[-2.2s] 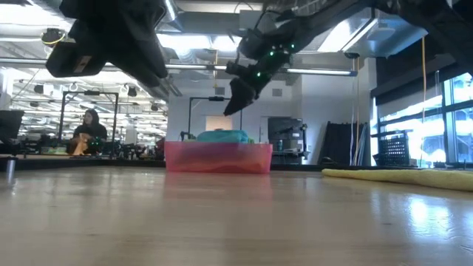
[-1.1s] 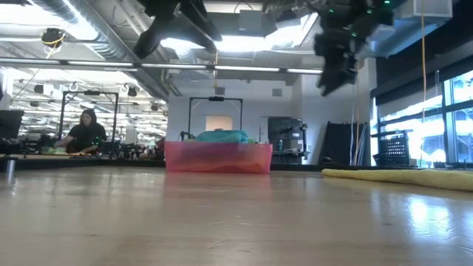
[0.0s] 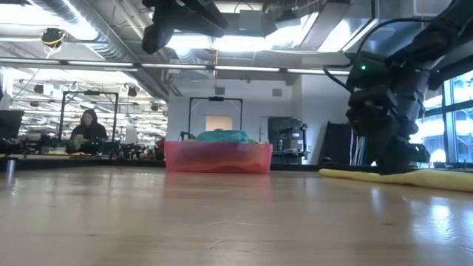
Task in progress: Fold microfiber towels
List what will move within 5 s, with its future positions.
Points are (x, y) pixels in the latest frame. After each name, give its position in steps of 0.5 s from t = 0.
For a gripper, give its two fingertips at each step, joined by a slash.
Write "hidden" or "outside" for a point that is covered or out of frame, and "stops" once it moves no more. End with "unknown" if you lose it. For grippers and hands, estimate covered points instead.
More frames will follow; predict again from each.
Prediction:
yellow microfiber towel: (415, 178) (410, 178) (410, 178) (407, 179) (393, 183) (384, 184) (381, 186) (370, 192) stops
robot's left gripper: (223, 35)/(226, 29) (221, 29)/(224, 22) (212, 18)/(214, 11) (220, 17)/(222, 9) (216, 40)/(219, 35) (226, 80)/(233, 67) (264, 119)/(270, 111) (228, 163)/(228, 152) (211, 181)/(209, 174) (225, 182)/(227, 175) (218, 183)/(221, 173)
robot's right gripper: (368, 165)/(382, 179) (328, 142)/(345, 163) (327, 132)/(340, 150) (378, 166)/(387, 166) (363, 176)/(365, 179) (380, 157)/(380, 159) (365, 189)/(365, 189) (373, 195)/(373, 195) stops

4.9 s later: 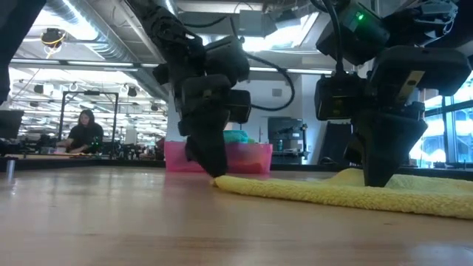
yellow microfiber towel: (368, 192) (367, 191) (365, 190) (356, 184) (333, 166) (317, 142) (294, 125) (272, 112) (232, 101) (212, 86) (215, 75)
robot's left gripper: (221, 180)/(223, 171) (214, 192)/(216, 183) (210, 196)/(211, 195) (232, 150)/(232, 150) (260, 76)/(260, 76) (272, 10)/(272, 10) outside outside outside outside outside
robot's right gripper: (374, 193)/(374, 194) (373, 193)/(372, 193) (357, 168)/(355, 171) (356, 165)/(354, 166) (328, 122)/(324, 126) (293, 86)/(278, 99) (250, 18)/(239, 29) (261, 10)/(245, 22) outside/(242, 10) (246, 3)/(237, 19) (241, 5)/(234, 22)

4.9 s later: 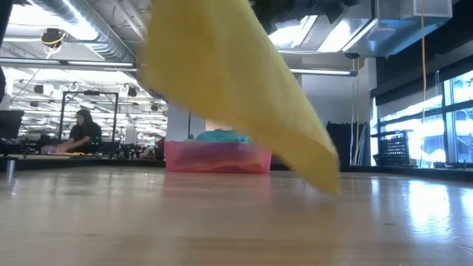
yellow microfiber towel: (233, 74) (147, 80) (80, 62) (33, 58) (67, 105) (128, 117) (196, 121) (235, 123) (232, 126) (228, 126) (223, 119)
robot's right gripper: outside/(232, 10) (253, 15)/(245, 37) outside (268, 53)/(258, 81) (306, 71)/(292, 106) (282, 36)/(264, 61) outside/(233, 21) outside/(214, 3) (290, 7)/(257, 39) (330, 113)/(298, 135) (339, 162)/(329, 168)

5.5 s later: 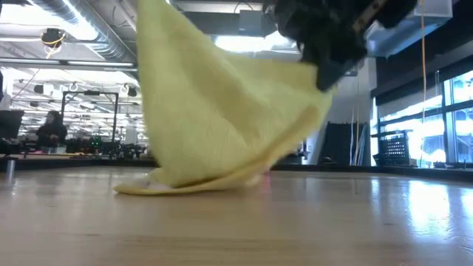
yellow microfiber towel: (218, 111) (282, 99) (346, 88) (392, 81) (412, 81) (432, 81) (463, 52) (394, 31) (396, 62) (428, 79) (427, 73)
robot's right gripper: (322, 95)/(322, 95) outside outside outside outside outside outside outside outside outside outside

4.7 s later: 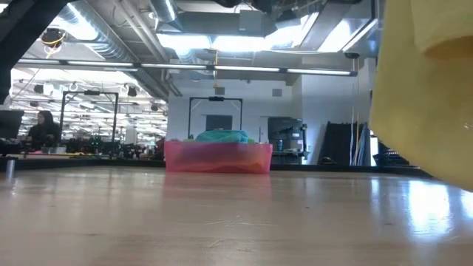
yellow microfiber towel: (440, 78) (419, 70) (414, 66) (409, 63) (405, 63) (388, 68) (351, 82) (323, 128) (315, 121) (306, 75) (296, 22)
robot's left gripper: outside outside outside outside (344, 38)/(342, 26) (323, 10)/(323, 9) outside (252, 56)/(252, 55) (211, 98)/(211, 98) (205, 17)/(205, 17) outside
robot's right gripper: outside outside outside outside outside outside outside (400, 16)/(399, 16) (405, 4)/(404, 5) outside outside

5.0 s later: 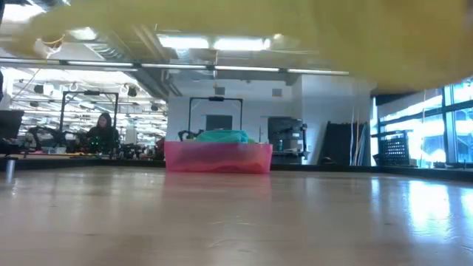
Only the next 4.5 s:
yellow microfiber towel: (296, 22) (280, 73) (264, 124) (251, 165) (229, 181) (236, 180) (238, 188) stops
robot's left gripper: outside (169, 142)/(169, 142) (181, 140)/(181, 139) (164, 135)/(164, 135) (128, 156)/(124, 154) (123, 144)/(117, 140) (163, 146)/(160, 143) (151, 160)/(143, 155) (148, 165)/(139, 161) (140, 176)/(130, 171)
robot's right gripper: outside (358, 119)/(358, 120) (336, 91)/(336, 92) (366, 128)/(365, 129) (396, 167)/(382, 172) (406, 167)/(389, 171) (332, 146)/(324, 150) (347, 165)/(338, 168) (345, 151)/(336, 158) (353, 143)/(343, 152)

